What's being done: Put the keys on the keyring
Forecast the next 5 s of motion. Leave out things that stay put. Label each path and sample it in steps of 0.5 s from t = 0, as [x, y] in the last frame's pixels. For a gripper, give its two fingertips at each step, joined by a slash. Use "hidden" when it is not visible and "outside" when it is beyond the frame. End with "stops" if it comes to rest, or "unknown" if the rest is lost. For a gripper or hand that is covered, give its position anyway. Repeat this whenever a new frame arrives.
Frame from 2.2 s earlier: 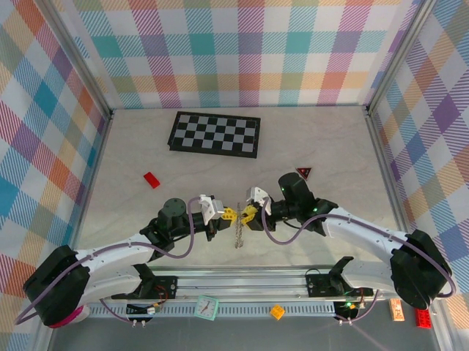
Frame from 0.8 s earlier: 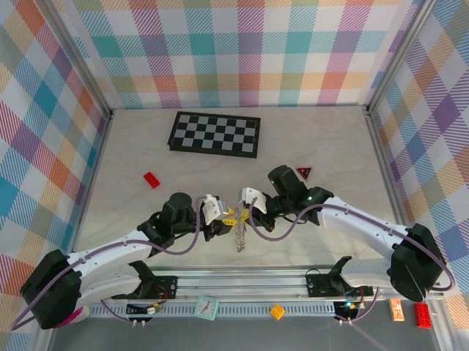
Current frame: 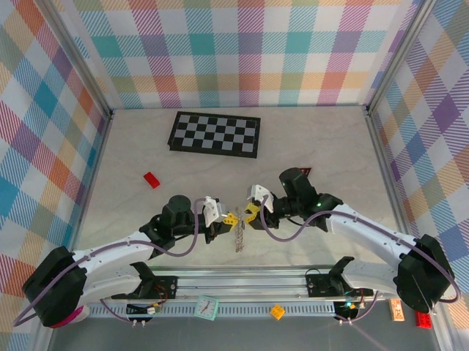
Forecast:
robot's right gripper: [245, 221]/[245, 213] [241, 219]/[241, 216] [243, 220]/[243, 220] [242, 222]/[242, 222] [240, 223]/[240, 223] [246, 224]/[247, 216] [244, 225]/[244, 222] [244, 224]/[244, 224] [242, 223]/[243, 216] stops

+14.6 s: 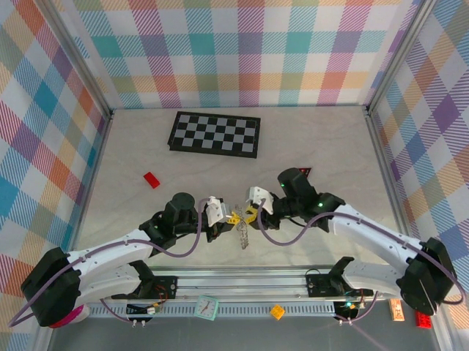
large metal keyring disc with small rings: [241, 227] [242, 230] [240, 228] [240, 226] [240, 228] [239, 227] [241, 227] [235, 215] [224, 206] [236, 211] [240, 211]
robot's left gripper: [239, 220]/[239, 220] [239, 221]/[239, 221] [238, 219]/[238, 219] [238, 218]/[238, 218] [236, 219]/[236, 219] [236, 219]/[236, 219] [233, 210]/[237, 222] [195, 181]/[209, 192] [167, 176]/[186, 180] [168, 178]/[186, 181] [175, 182]/[193, 185]
robot's right gripper: [246, 221]/[247, 213] [247, 228]/[248, 218] [241, 230]/[243, 219] [243, 221]/[243, 219] [245, 219]/[245, 219] [244, 217]/[244, 217] [247, 216]/[247, 216] [235, 207]/[235, 207] [239, 193]/[239, 192] [268, 202]/[268, 202] [274, 197]/[278, 188]

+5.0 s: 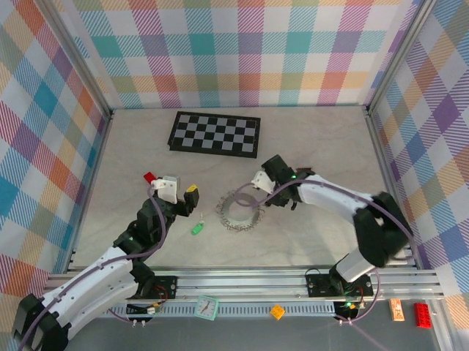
robot's left gripper: [175, 182]/[193, 185] [189, 189]/[206, 192] [204, 196]/[219, 198] [210, 199]/[224, 200] [210, 198]/[224, 199] [210, 198]/[224, 199] [210, 198]/[224, 199] [210, 198]/[224, 199] [210, 198]/[224, 199] stops
robot's right gripper: [274, 197]/[278, 189] [264, 208]/[270, 207] [260, 221]/[264, 221] [257, 221]/[261, 222] [257, 219]/[261, 220] [257, 219]/[260, 219] [256, 218]/[260, 219] stops

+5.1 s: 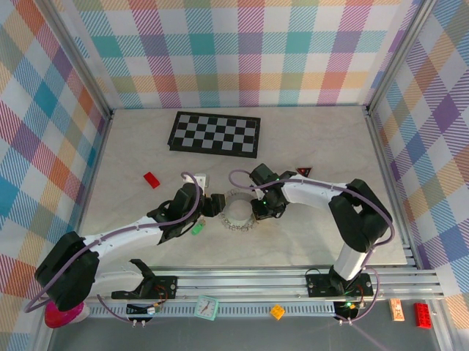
large metal keyring disc with small rings: [239, 210] [239, 209] [242, 201] [238, 204] [243, 211] [248, 216] [248, 219] [249, 221] stops
robot's left gripper: [207, 196]/[222, 197] [206, 194]/[221, 196] [211, 180]/[223, 186] [230, 186]/[234, 193] [240, 202]/[241, 206] [243, 207]/[244, 211] [243, 212]/[243, 212] [242, 216]/[242, 216] stops
robot's right gripper: [258, 217]/[260, 216] [259, 214]/[259, 214] [254, 192]/[254, 192] [246, 194]/[246, 194] [246, 203]/[246, 203] [243, 208]/[243, 208] [241, 213]/[242, 206] [249, 214]/[250, 207] [246, 215]/[246, 210] [245, 213]/[245, 212] [244, 215]/[244, 215]

